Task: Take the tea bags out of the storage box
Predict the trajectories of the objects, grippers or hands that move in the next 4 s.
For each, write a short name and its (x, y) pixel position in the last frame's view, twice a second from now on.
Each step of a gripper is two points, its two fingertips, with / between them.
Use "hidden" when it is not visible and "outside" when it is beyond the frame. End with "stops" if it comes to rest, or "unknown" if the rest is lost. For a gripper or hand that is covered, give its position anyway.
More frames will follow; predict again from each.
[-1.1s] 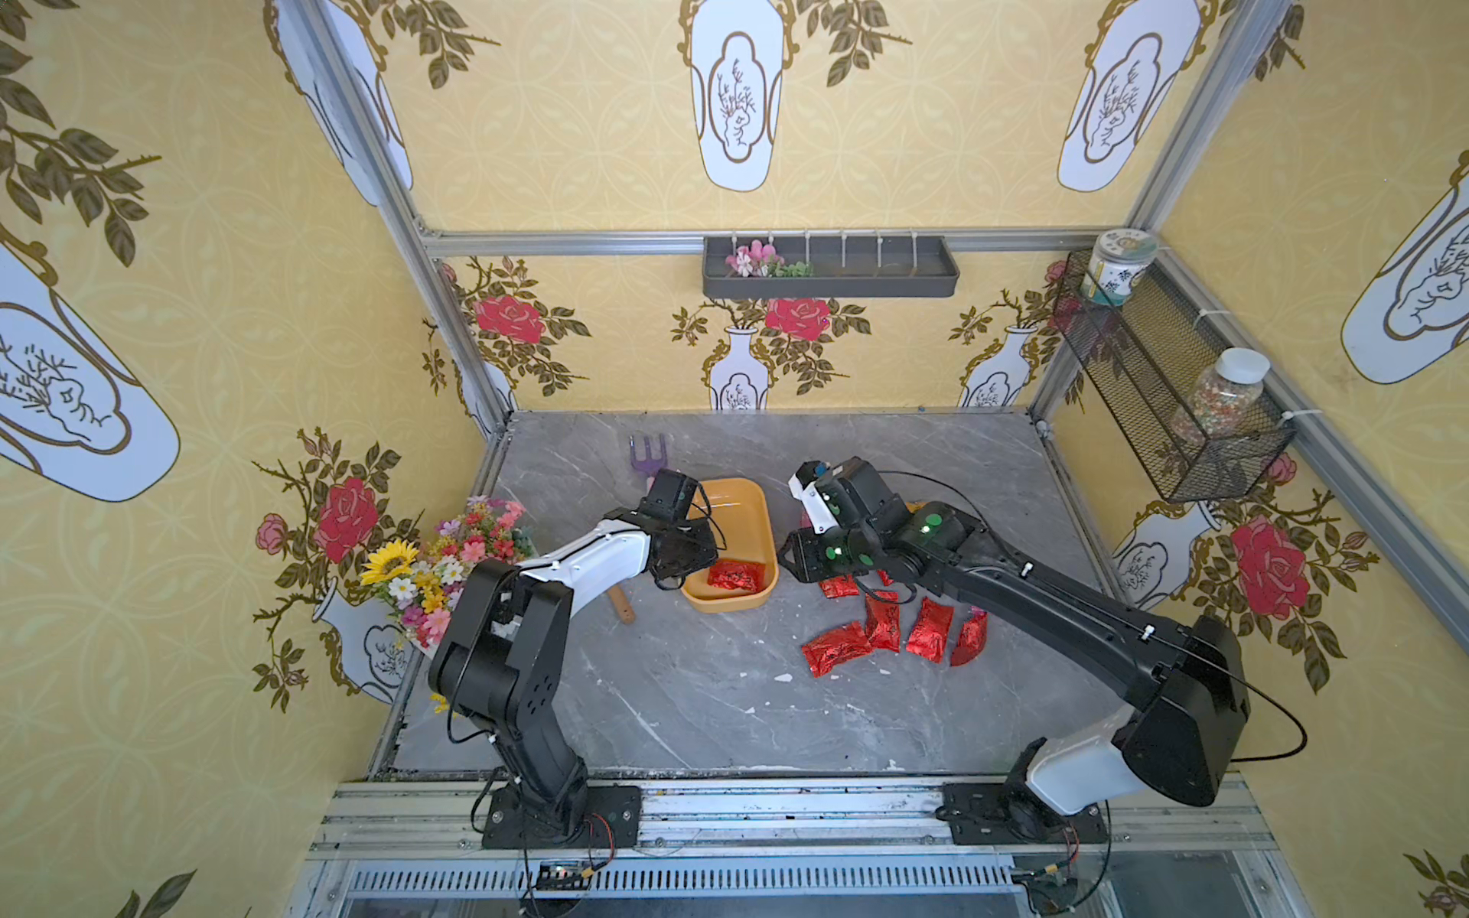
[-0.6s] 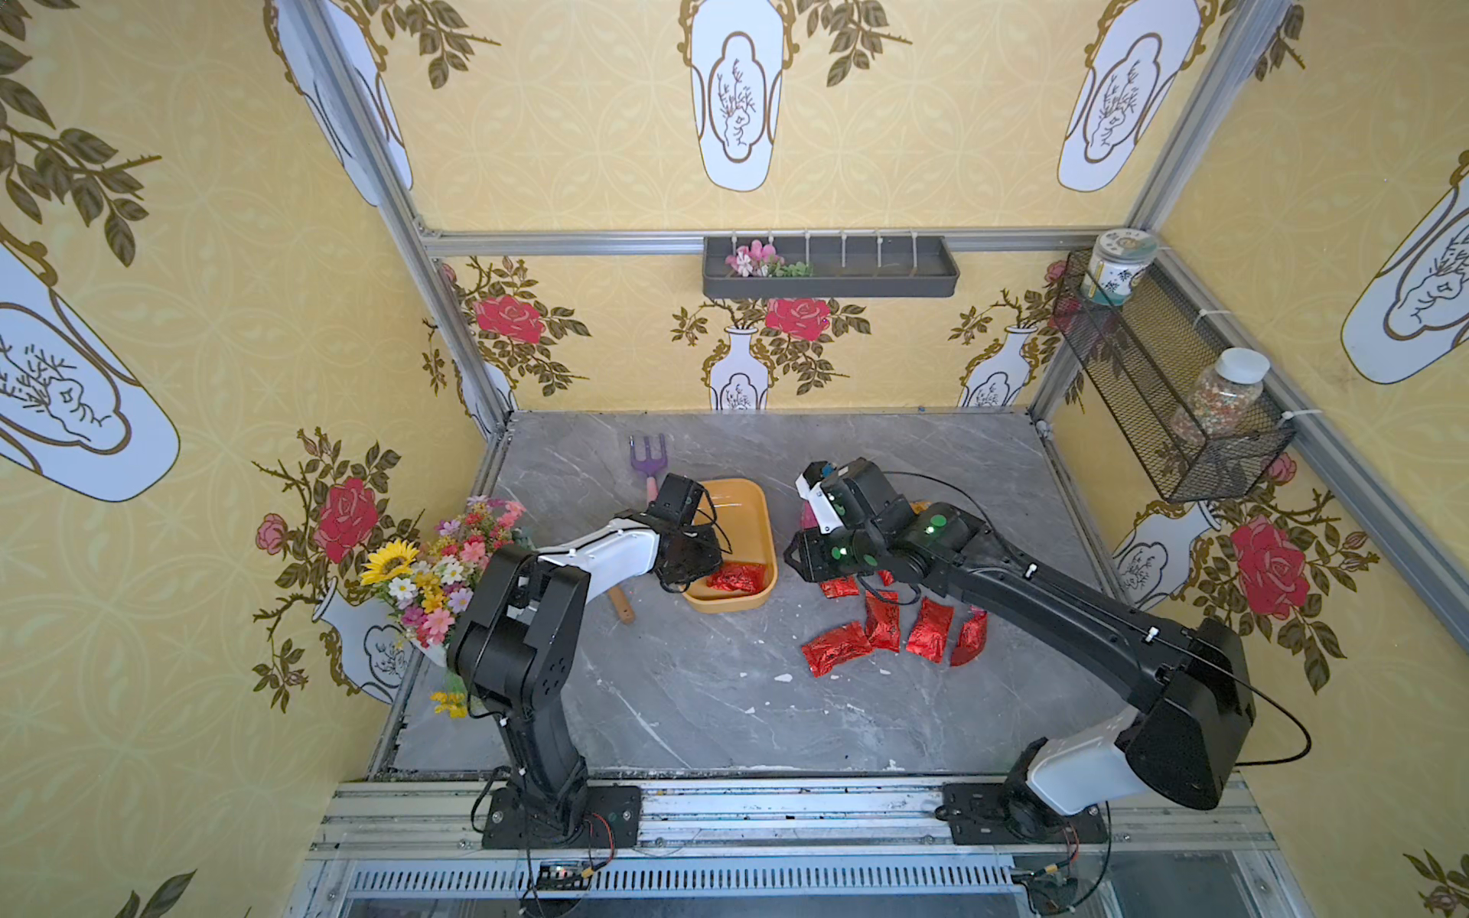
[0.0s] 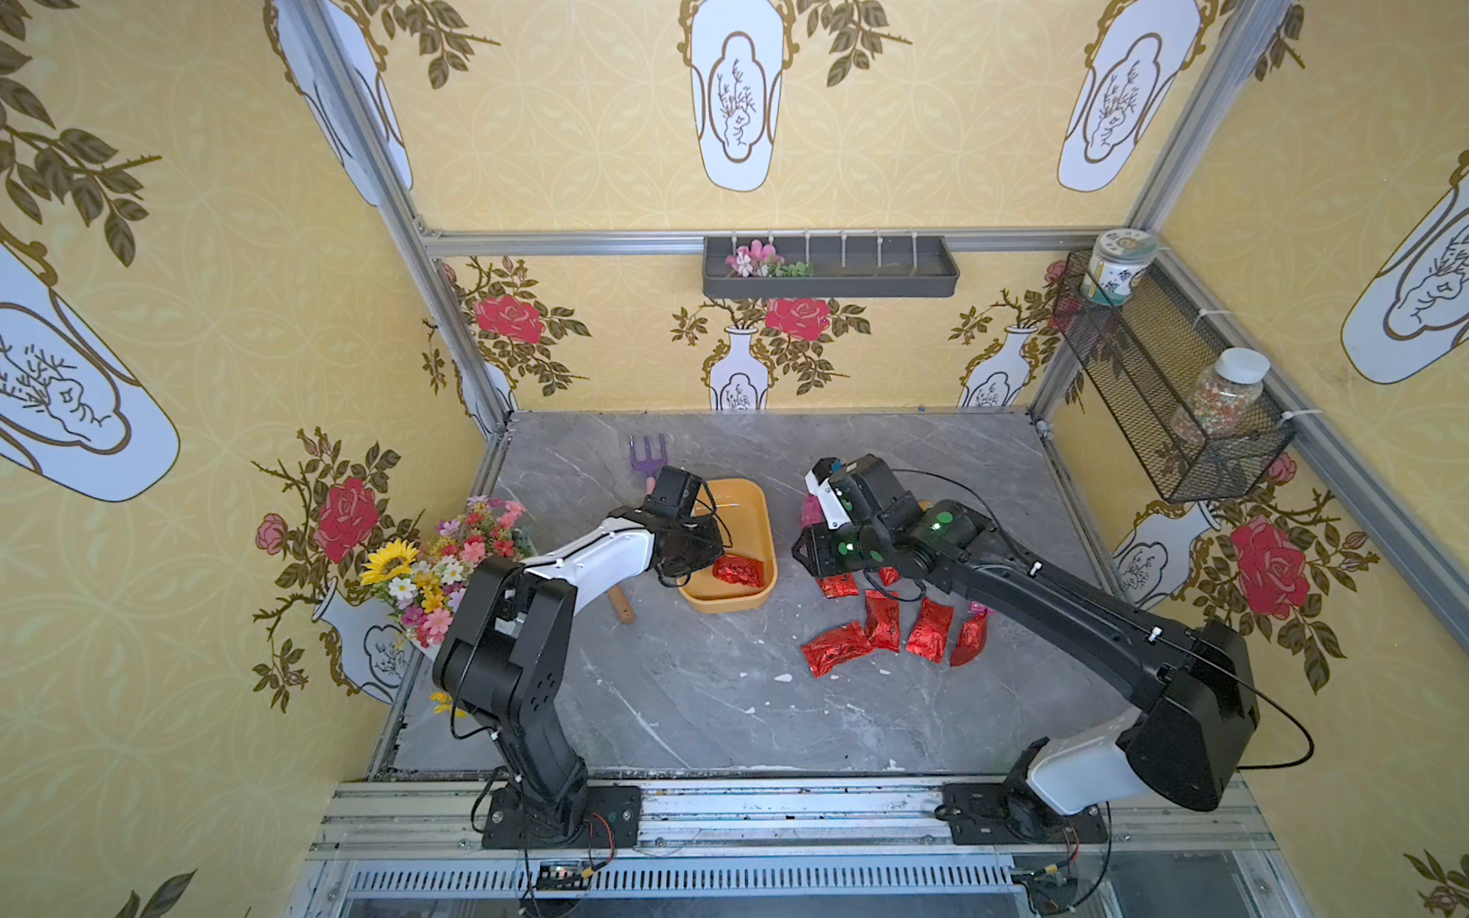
red tea bag: (737, 569) (744, 535) (761, 611) (775, 660) stops
robot's left gripper: (715, 554)/(717, 553) (718, 520)/(719, 519) (735, 594)/(737, 594) (745, 654)/(747, 653) (747, 660)/(757, 652) (725, 624)/(760, 602) (619, 516)/(679, 501) (531, 573)/(589, 552) (526, 570)/(582, 549)
robot's right gripper: (794, 552)/(814, 549) (804, 545)/(823, 542) (840, 549)/(861, 546) (853, 575)/(874, 572) (855, 574)/(880, 571) (874, 527)/(933, 529) (926, 500)/(987, 502) (954, 564)/(1012, 568) (950, 556)/(1006, 562)

